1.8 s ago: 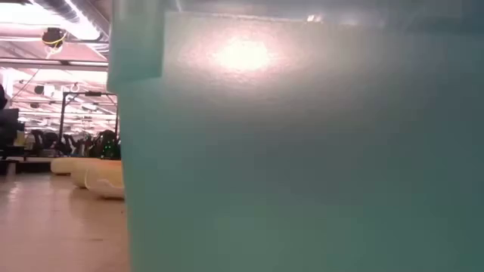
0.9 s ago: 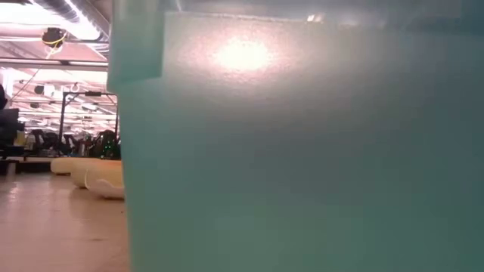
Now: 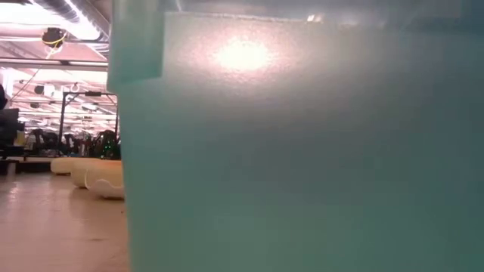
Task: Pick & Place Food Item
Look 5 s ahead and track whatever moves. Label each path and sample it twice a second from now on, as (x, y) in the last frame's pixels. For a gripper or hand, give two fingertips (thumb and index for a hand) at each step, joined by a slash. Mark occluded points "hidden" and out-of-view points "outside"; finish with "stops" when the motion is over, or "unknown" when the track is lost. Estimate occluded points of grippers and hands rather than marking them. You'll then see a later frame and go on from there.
black robot gripper: outside outside outside outside outside outside outside outside (110, 164)/(132, 159) (108, 169)/(131, 165) (111, 172)/(129, 169)

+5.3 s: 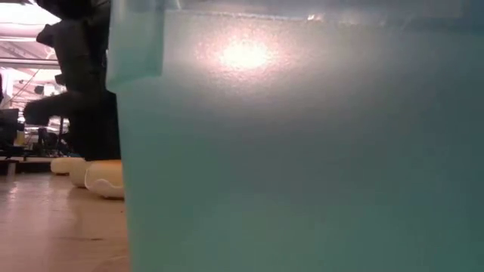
toy donut with pink icing: (105, 175) (117, 139) (105, 88) hidden hidden hidden hidden hidden hidden hidden hidden
black robot gripper: (109, 177)/(127, 174) (116, 139)/(132, 134) (98, 89)/(116, 85) outside outside outside outside (3, 50)/(23, 59) (47, 87)/(63, 81) (62, 110)/(74, 107) (83, 117)/(89, 112)

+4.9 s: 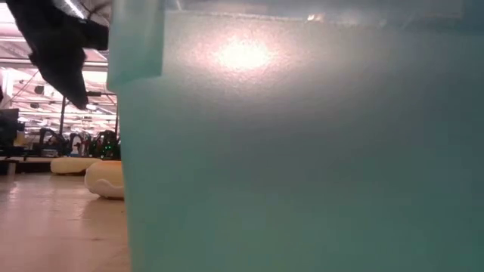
toy donut with brown icing: (78, 166) (78, 166) (78, 166) (80, 164) (80, 162) (84, 124) (18, 56) hidden hidden hidden hidden
black robot gripper: (82, 110)/(88, 104) (86, 146)/(93, 144) (94, 158)/(100, 154) (90, 171)/(97, 164) (85, 174)/(92, 164) (90, 131)/(88, 121) (29, 57)/(18, 42) outside outside outside outside

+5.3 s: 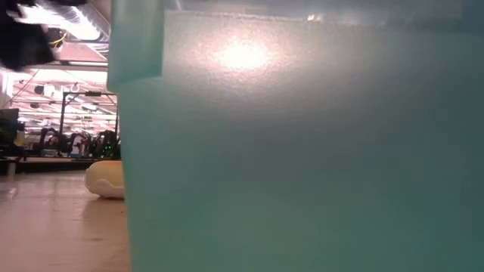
toy donut with white icing: (127, 180) (127, 180) (127, 180) (127, 180) (128, 180) (127, 177) (121, 170) (125, 180) (126, 180) (124, 164) (115, 104)
black robot gripper: (18, 72)/(54, 60) (58, 97)/(88, 88) (97, 122)/(122, 115) (123, 147)/(145, 141) (129, 165)/(149, 160) (132, 167)/(151, 163) (132, 153)/(150, 151) (132, 156)/(152, 153) (129, 170)/(150, 167) (126, 159)/(146, 157) (113, 98)/(132, 95)

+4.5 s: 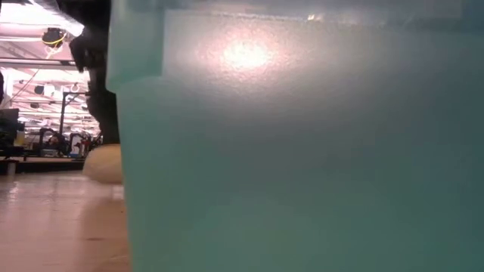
toy donut with white icing: (124, 164) (115, 104) (60, 78) (14, 50) (2, 21) hidden hidden hidden hidden hidden hidden
black robot gripper: (126, 159)/(146, 157) (113, 98)/(132, 95) (60, 69)/(60, 73) (17, 45)/(2, 54) outside outside outside outside outside outside outside
human hand: outside outside outside outside outside outside outside (52, 149)/(55, 156) (90, 155)/(92, 162) outside outside

